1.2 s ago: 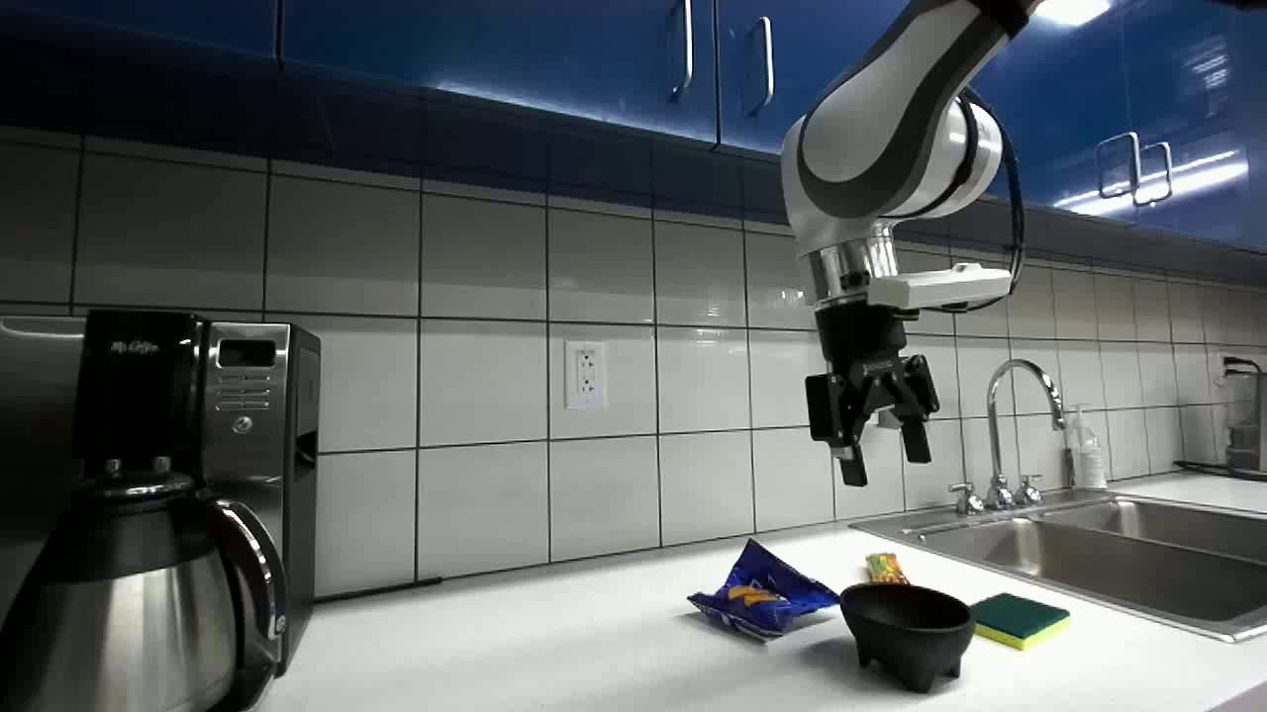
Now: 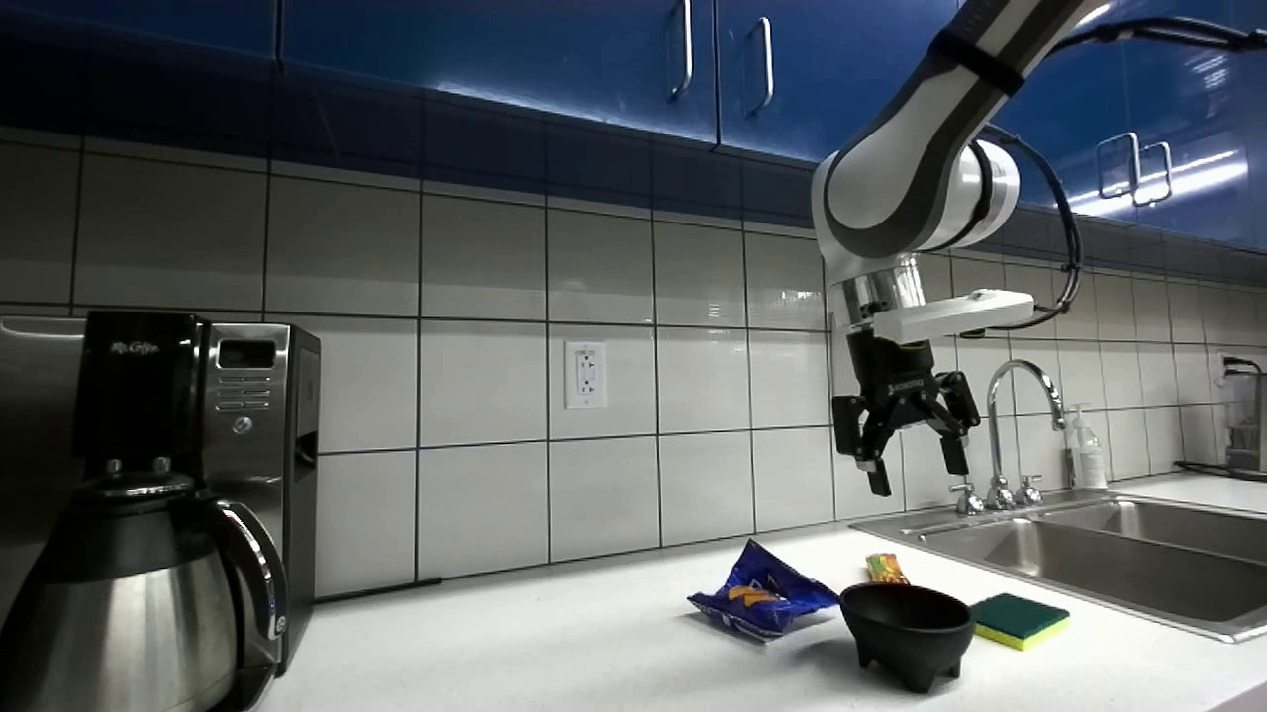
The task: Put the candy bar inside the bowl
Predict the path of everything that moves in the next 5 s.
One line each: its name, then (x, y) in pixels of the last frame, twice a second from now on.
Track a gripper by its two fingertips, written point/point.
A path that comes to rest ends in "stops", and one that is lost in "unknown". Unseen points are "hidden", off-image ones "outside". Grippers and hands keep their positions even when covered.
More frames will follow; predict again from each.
orange candy bar: (887, 574) (887, 574) (887, 574) (887, 574) (887, 574) (887, 574) (887, 574) (887, 574) (884, 570) (867, 543) (868, 526)
gripper: (952, 473)/(885, 494) (952, 487)/(883, 503) (934, 500)/(868, 512) (915, 516)/(851, 525) (912, 529)/(849, 536) (910, 547)/(848, 552) (916, 561)/(853, 565) (907, 575)/(866, 578) (899, 576)/(871, 578) (879, 548)/(851, 549) (877, 529)/(848, 531)

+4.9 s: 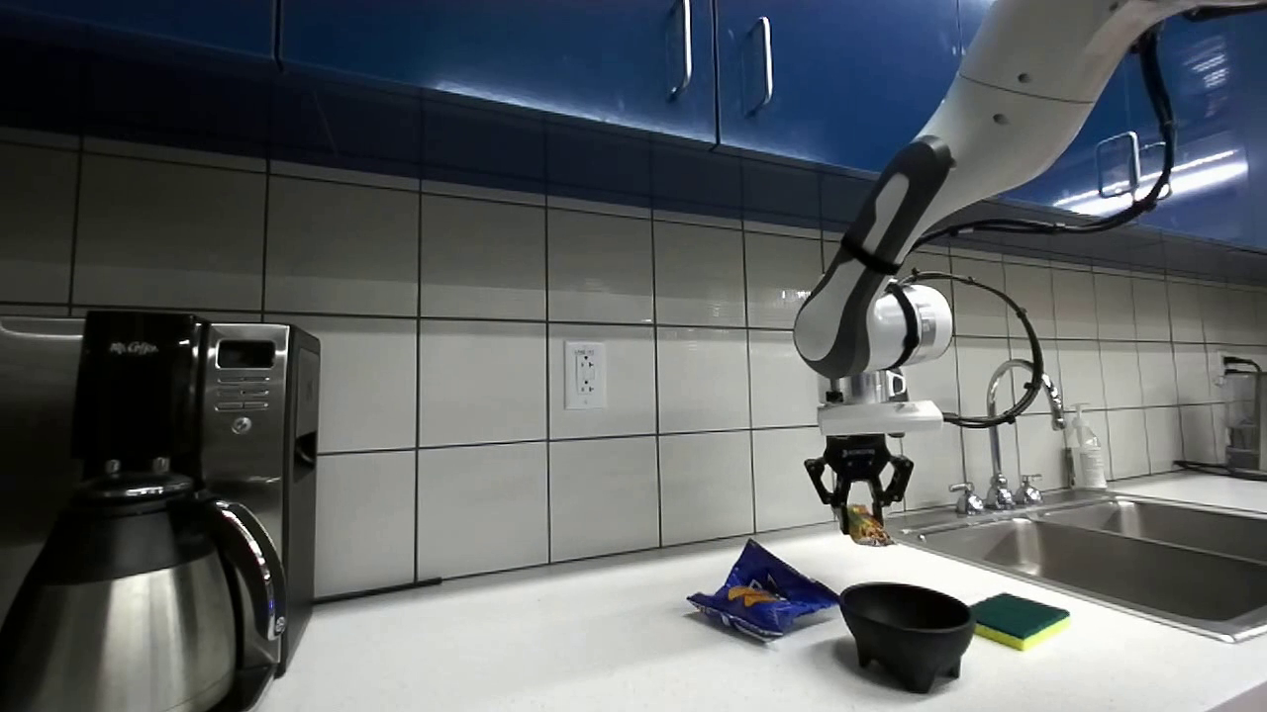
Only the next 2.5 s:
orange candy bar: (865, 526) (887, 528) (903, 543) (909, 562) (910, 583) (911, 603)
gripper: (876, 531)/(847, 532) (896, 530)/(866, 534) (911, 543)/(881, 549) (919, 562)/(887, 568) (932, 574)/(900, 582) (947, 568)/(885, 582)

